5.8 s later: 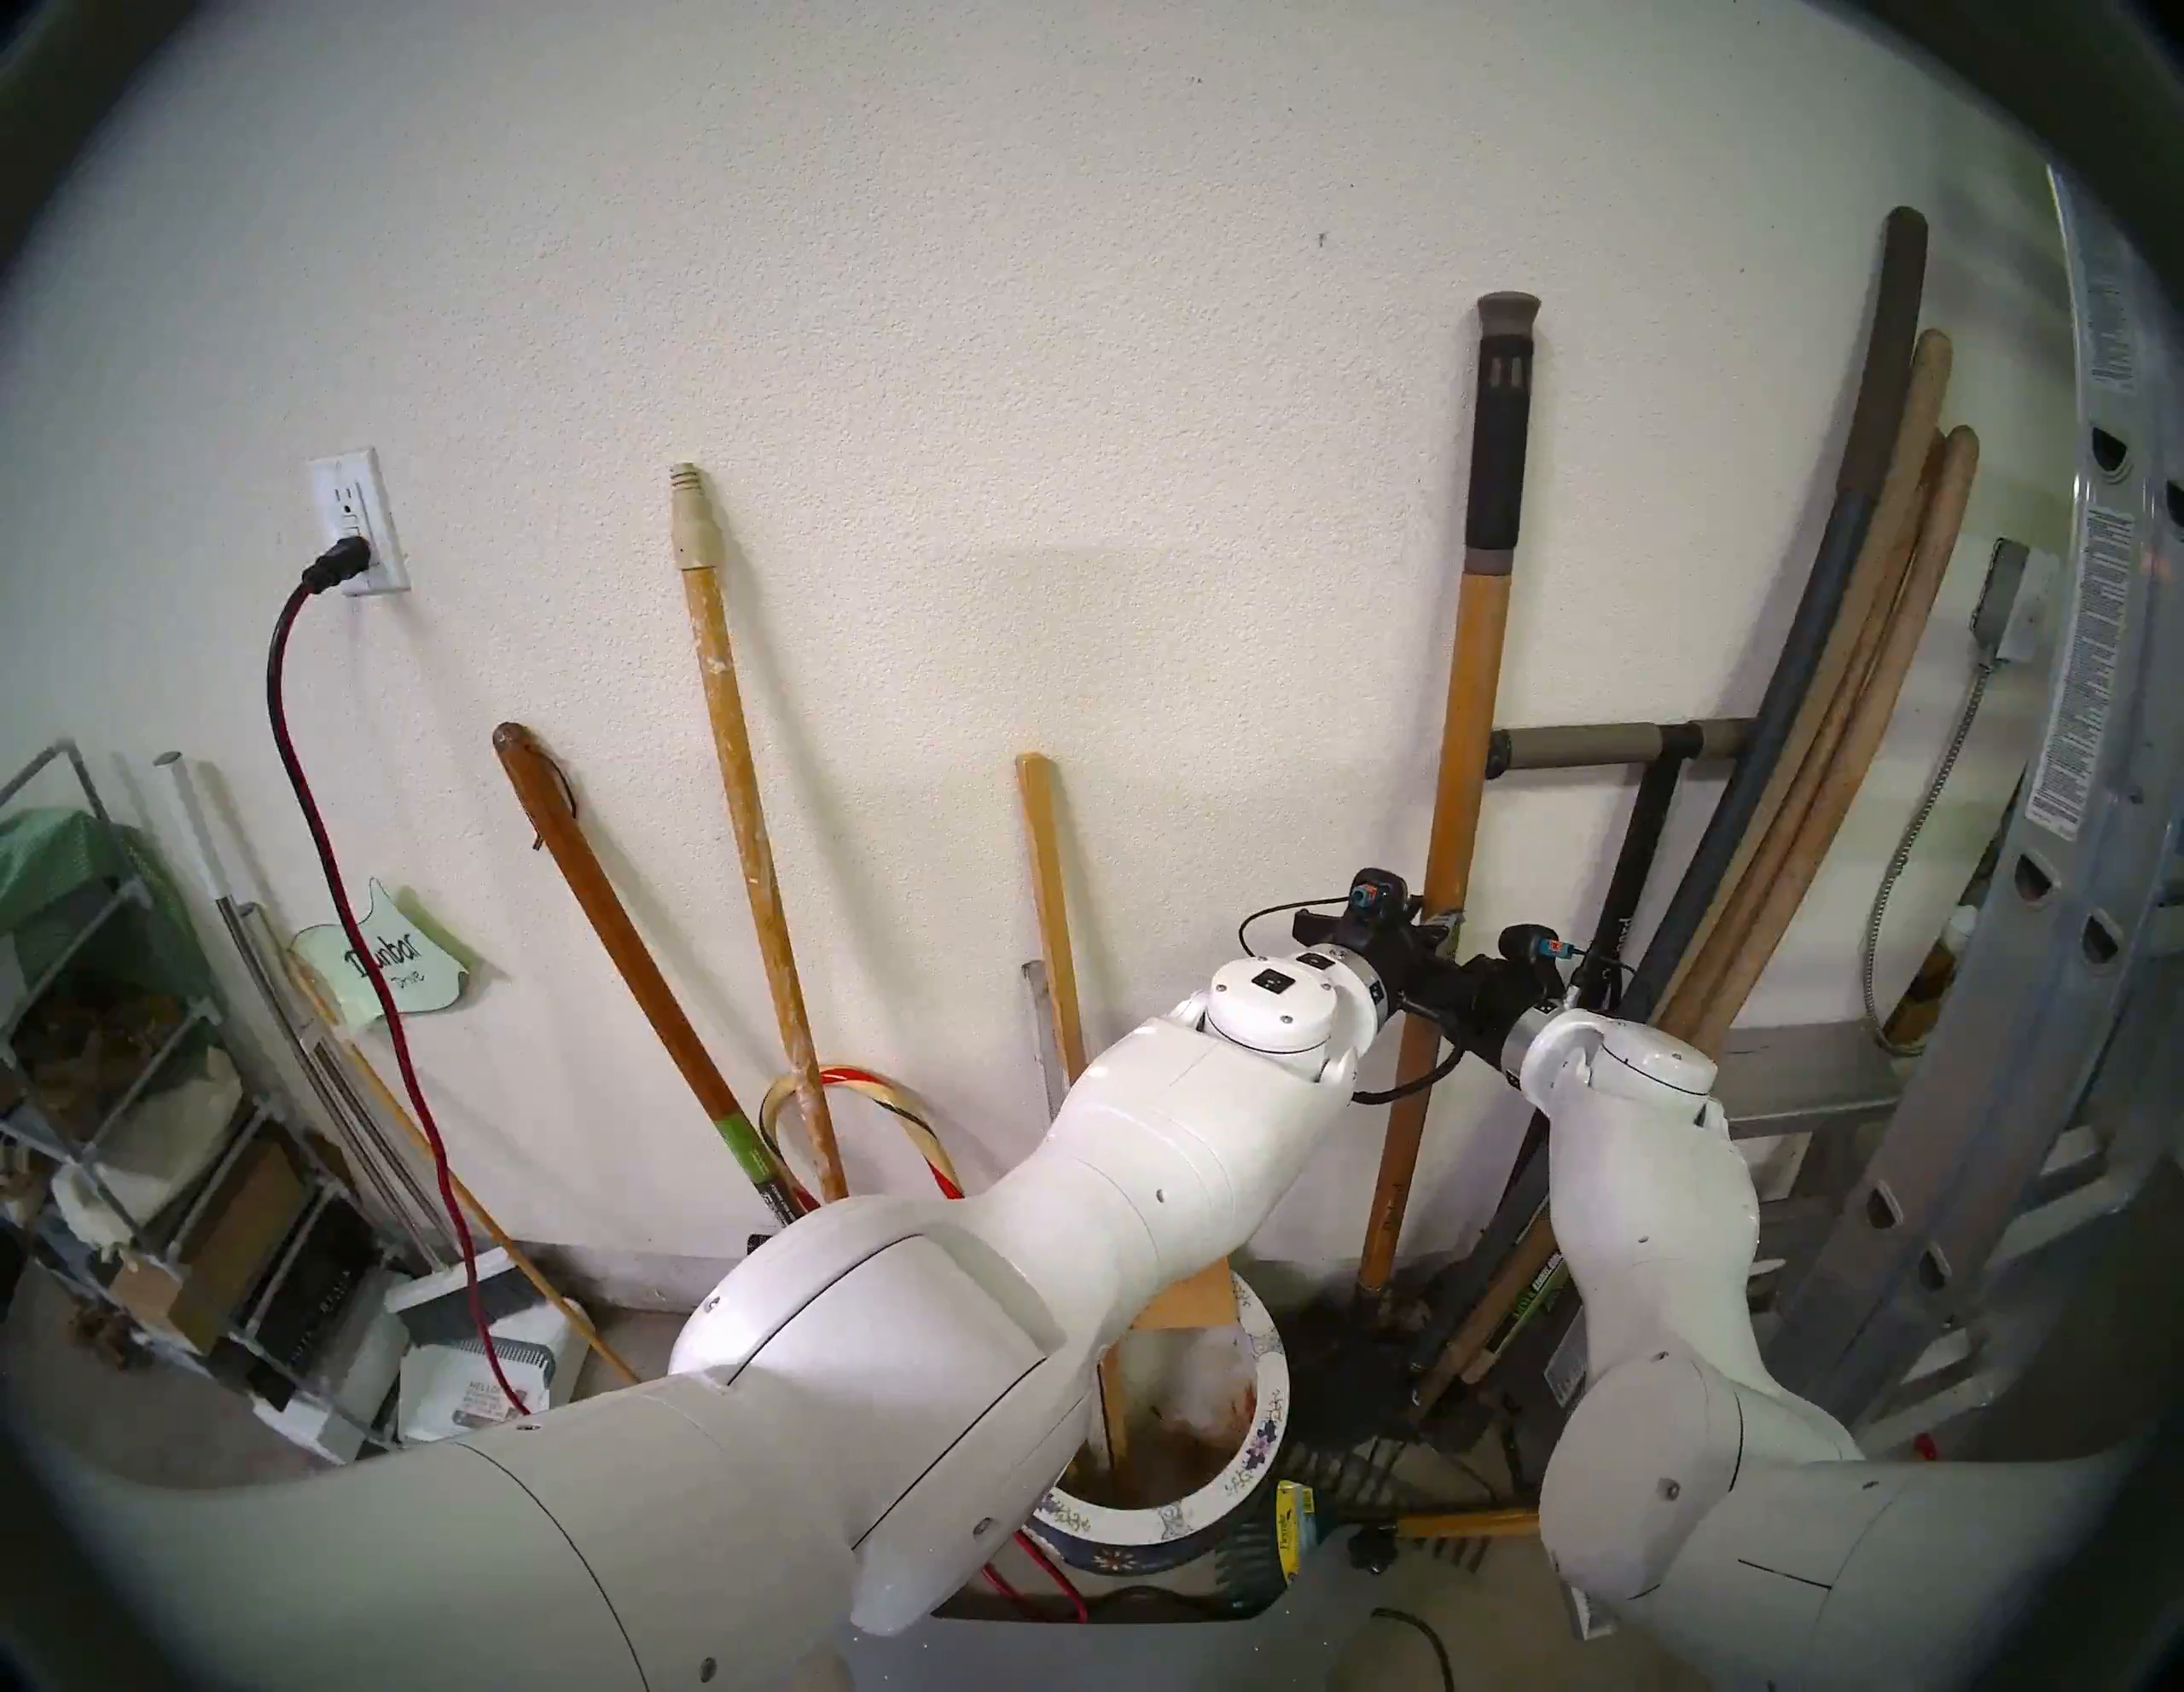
wooden shovel with black grip: (1454, 843) (1513, 855) (1573, 866) stops
black T-handled tool: (1604, 948) (1650, 943) (1696, 938) stops
long black-handled tool: (1744, 802) (1778, 815) (1812, 829) stops
long wooden-handled tool: (1751, 860) (1778, 878) (1805, 897) stops
long wooden-handled tool: (1774, 914) (1810, 928) (1846, 942) (1834, 940) stops
robot's left gripper: (1426, 905)/(1451, 914) (1381, 987)/(1385, 988) (1303, 983)/(1385, 1014) (1279, 983)/(1361, 1010) (1262, 972)/(1345, 992) (1205, 947)/(1288, 957) (1128, 908)/(1209, 911) (1098, 880)/(1180, 882) (1094, 878)/(1176, 879) (1052, 872)/(1135, 869) (975, 892)/(1060, 887)
robot's right gripper: (1413, 952)/(1390, 947) (1512, 942)/(1490, 935) (1543, 959)/(1514, 951) (1560, 969)/(1493, 953) (1566, 941)/(1496, 931) (1577, 900)/(1505, 894) (1583, 857)/(1506, 855) (1626, 834)/(1541, 827) (1652, 817)/(1559, 807) (1606, 816)/(1508, 814) (1500, 850)/(1407, 863)

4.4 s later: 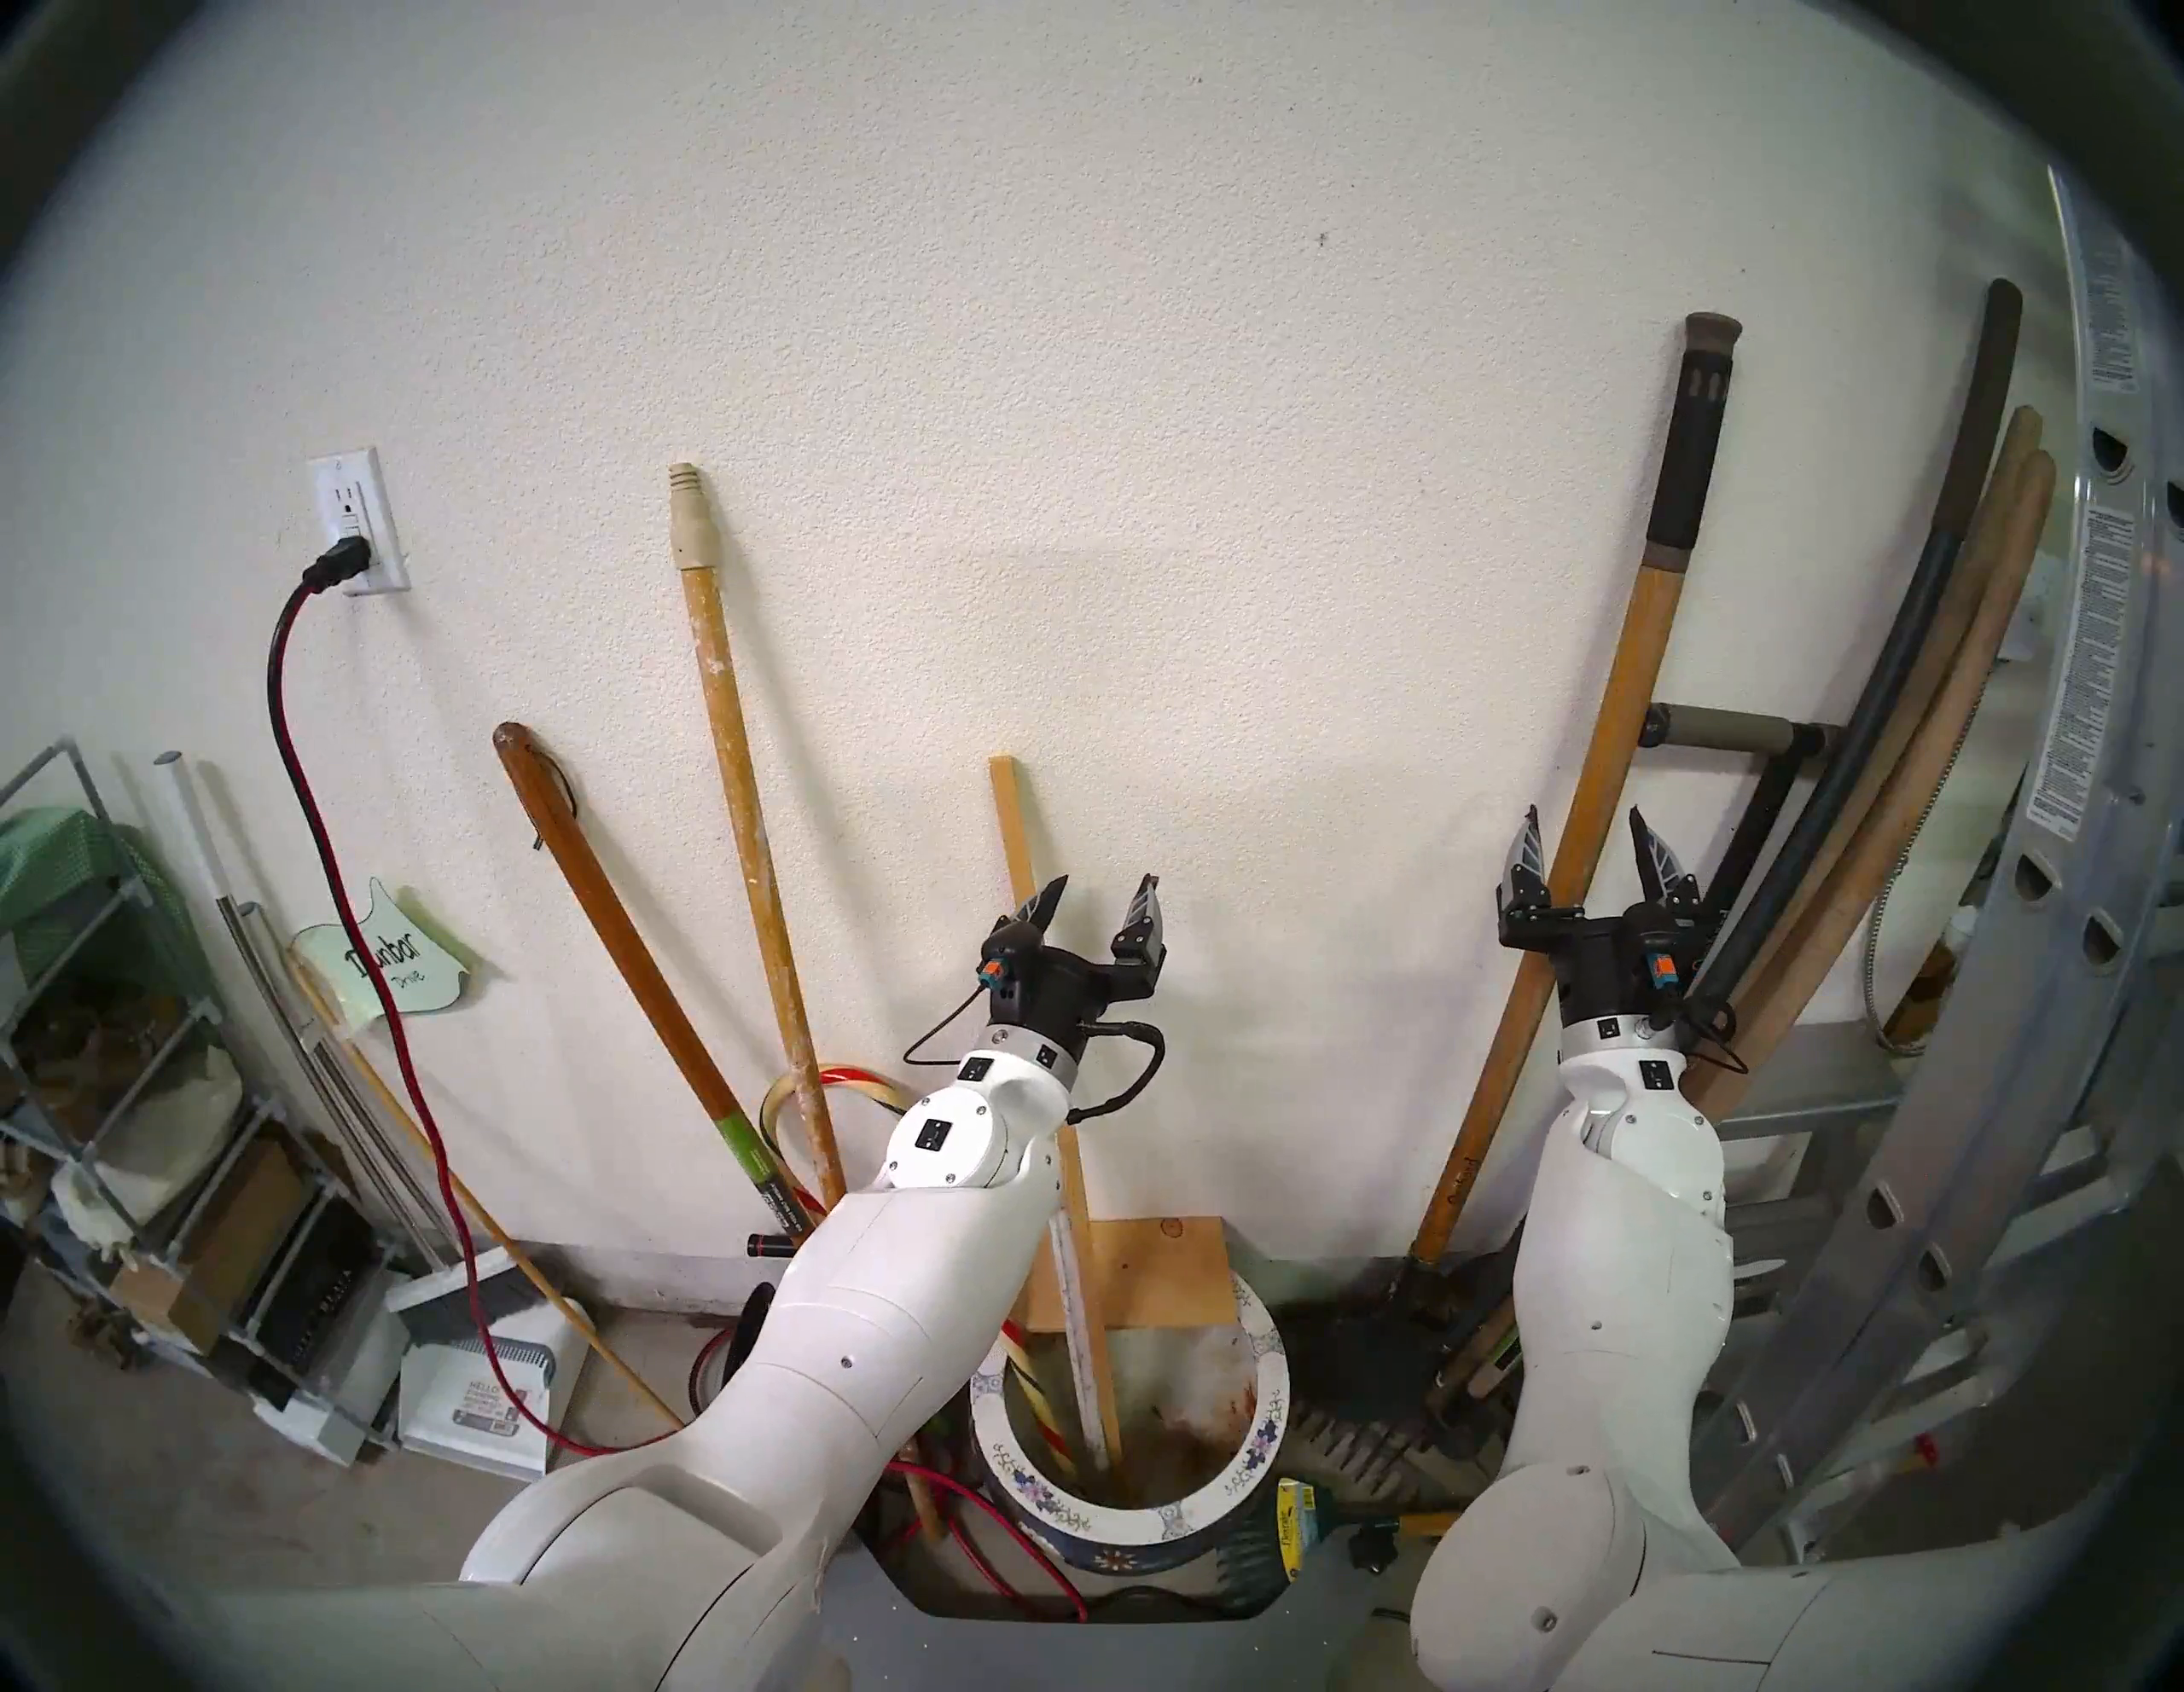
robot's left gripper: (1065, 875)/(1147, 873) (993, 882)/(1077, 878) (911, 953)/(999, 949) (850, 1032)/(940, 1023) (799, 1062)/(893, 1048) stops
robot's right gripper: (1631, 816)/(1533, 809) (1516, 841)/(1421, 853) (1430, 896)/(1345, 916) (1382, 942)/(1304, 966) (1366, 957)/(1291, 980) (1367, 946)/(1292, 969) (1320, 957)/(1247, 985) (1252, 1008)/(1186, 1039) (1198, 1046)/(1138, 1079) (1154, 1074)/(1096, 1114) (1138, 1059)/(1079, 1103)

